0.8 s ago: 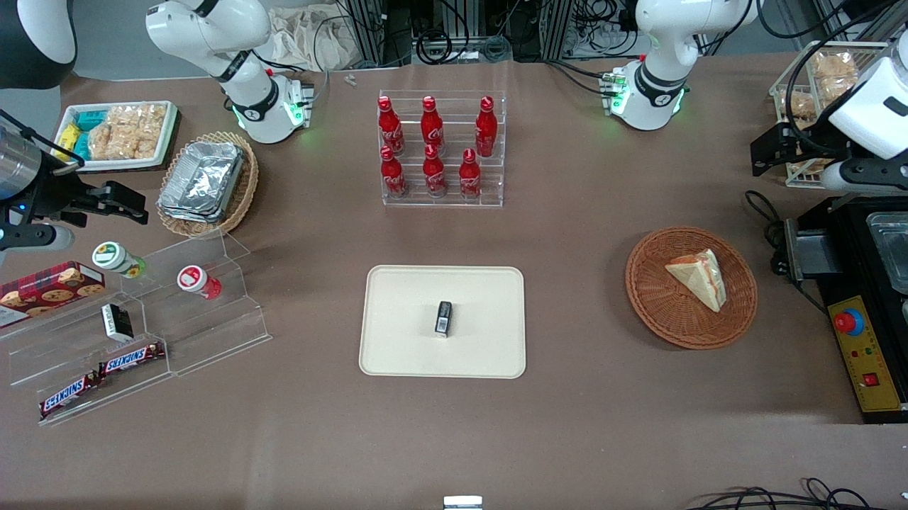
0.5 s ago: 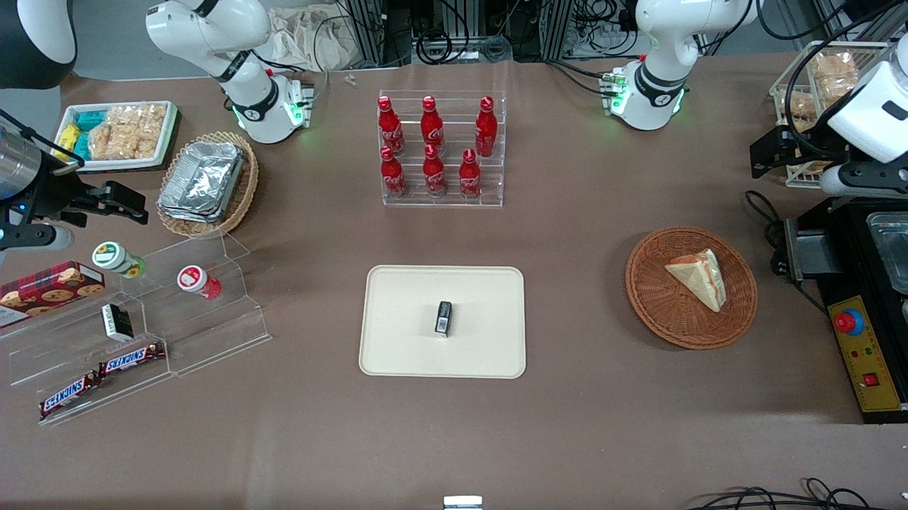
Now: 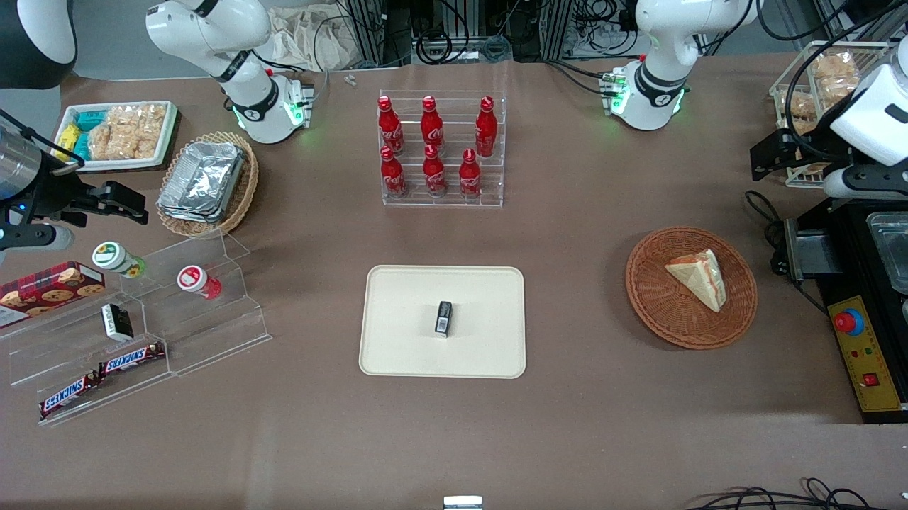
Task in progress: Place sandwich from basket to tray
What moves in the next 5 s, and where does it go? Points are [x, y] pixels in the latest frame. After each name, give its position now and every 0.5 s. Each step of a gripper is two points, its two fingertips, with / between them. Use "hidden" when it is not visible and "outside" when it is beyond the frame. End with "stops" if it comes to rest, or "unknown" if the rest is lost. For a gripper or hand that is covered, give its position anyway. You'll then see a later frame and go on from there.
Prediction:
wrapped triangular sandwich: [698, 278] [698, 278] [698, 278] [698, 278] [698, 278] [698, 278] [698, 278] [703, 274] [715, 265] [733, 251] [642, 253]
gripper: [754, 184]/[818, 185] [750, 216]/[799, 191] [717, 272]/[749, 243] [709, 287]/[732, 259] [692, 292]/[714, 265] [703, 294]/[724, 266] [725, 277]/[748, 247] [702, 295]/[722, 267] [697, 291]/[709, 275] [733, 258]/[741, 251] [636, 255]/[646, 254]

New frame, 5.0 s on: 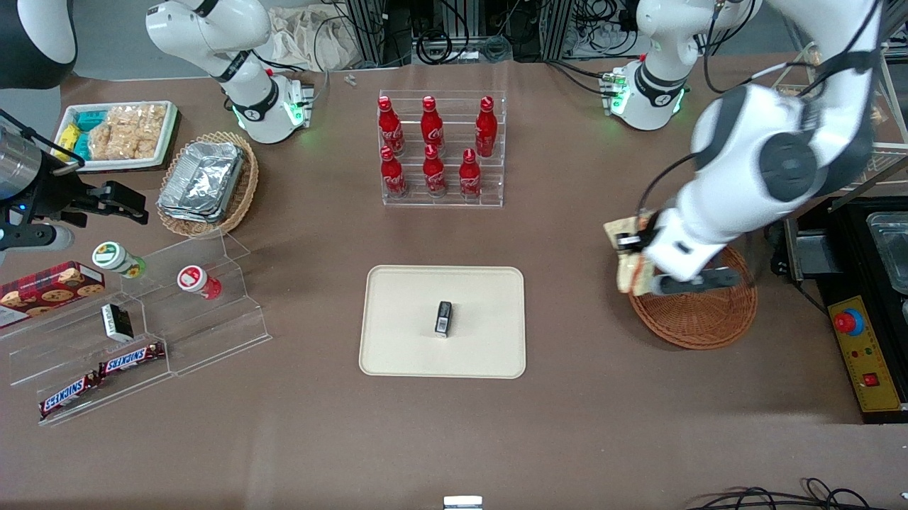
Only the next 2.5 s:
wrapped triangular sandwich: [633, 254] hidden hidden hidden [509, 316] [509, 316]
gripper: [626, 257]/[636, 256] [526, 289]/[536, 290] [506, 316]/[514, 317] [498, 321]/[525, 323] [513, 328]/[557, 328] [590, 300]/[643, 299]

